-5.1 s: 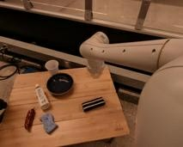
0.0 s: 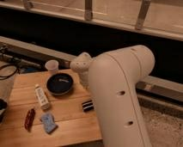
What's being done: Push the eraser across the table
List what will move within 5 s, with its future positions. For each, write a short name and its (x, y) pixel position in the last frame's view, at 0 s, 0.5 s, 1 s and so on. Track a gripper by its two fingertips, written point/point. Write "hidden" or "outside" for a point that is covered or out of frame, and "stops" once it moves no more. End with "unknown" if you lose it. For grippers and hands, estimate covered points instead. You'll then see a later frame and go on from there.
robot's right gripper: (89, 91)/(91, 90) (88, 88)/(99, 87) (94, 87)/(111, 87) (95, 88)/(101, 88) (98, 89)/(99, 89) (96, 91)/(97, 91) (93, 94)/(94, 94) (98, 92)/(99, 92) (98, 93)/(99, 93) (100, 93)/(102, 93) (107, 92)/(108, 92)

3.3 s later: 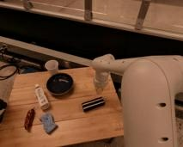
robot's right gripper: (98, 92)/(99, 92) (99, 93)/(100, 93) (99, 94)/(100, 94) (104, 92)/(105, 92) (112, 95)/(113, 95) (110, 98)/(111, 98) (107, 97)/(108, 98) (104, 98)/(105, 98) (100, 99)/(101, 99) (94, 100)/(96, 100) (93, 95)/(95, 95)

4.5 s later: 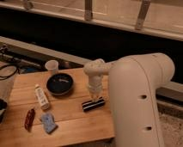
black and white striped eraser: (93, 104) (93, 104) (93, 104) (93, 104) (93, 104) (93, 104) (93, 104) (93, 104) (92, 105) (89, 105) (87, 105)
robot's right gripper: (94, 100)/(96, 100) (93, 95)/(95, 95) (100, 94)/(102, 94) (110, 98)/(111, 99) (106, 99)/(107, 99) (108, 99)/(109, 100) (112, 101)/(113, 101) (109, 102)/(111, 102) (106, 103)/(107, 104) (103, 105)/(104, 105) (100, 106)/(102, 106)

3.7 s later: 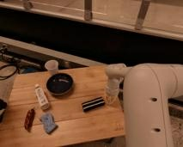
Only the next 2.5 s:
black and white striped eraser: (93, 104) (91, 105) (88, 105) (86, 105) (82, 105) (79, 105)
robot's right gripper: (108, 102)/(109, 103) (105, 104)/(106, 104) (101, 105)/(103, 105) (98, 106)/(100, 107) (95, 107)/(96, 107) (91, 108)/(92, 108)

